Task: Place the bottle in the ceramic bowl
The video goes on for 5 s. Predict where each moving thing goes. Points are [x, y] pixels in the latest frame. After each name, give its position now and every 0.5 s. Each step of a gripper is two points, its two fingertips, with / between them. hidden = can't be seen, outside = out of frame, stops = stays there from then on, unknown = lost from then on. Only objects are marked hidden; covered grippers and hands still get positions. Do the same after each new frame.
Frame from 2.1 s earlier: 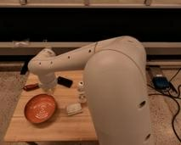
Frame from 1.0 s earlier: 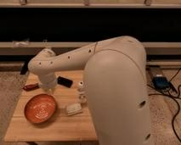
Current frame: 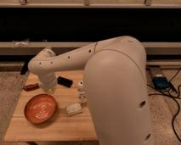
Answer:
robot's right gripper: [46, 95]/[55, 93] [50, 93]/[59, 91] [57, 88]/[67, 87] [65, 87]/[74, 87] [67, 87]/[82, 88] [67, 88]/[89, 89] [69, 89]/[90, 91] [70, 90]/[91, 92] [73, 92]/[93, 93] [74, 91]/[93, 92] [73, 89]/[87, 89]

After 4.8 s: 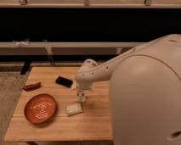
white labeled bottle: [81, 92] [80, 91] [78, 89] [70, 85] [54, 86] [47, 90] [41, 96] [39, 103] [40, 105] stops
robot's right gripper: [73, 89]/[91, 90] [75, 89]/[82, 89] [77, 88]/[79, 88] [69, 81]/[70, 81] [53, 82]/[54, 82] [44, 86]/[45, 86] [39, 92]/[40, 91] [36, 99]/[39, 98] [30, 105]/[46, 100] [28, 107]/[48, 99] [28, 105]/[48, 97]

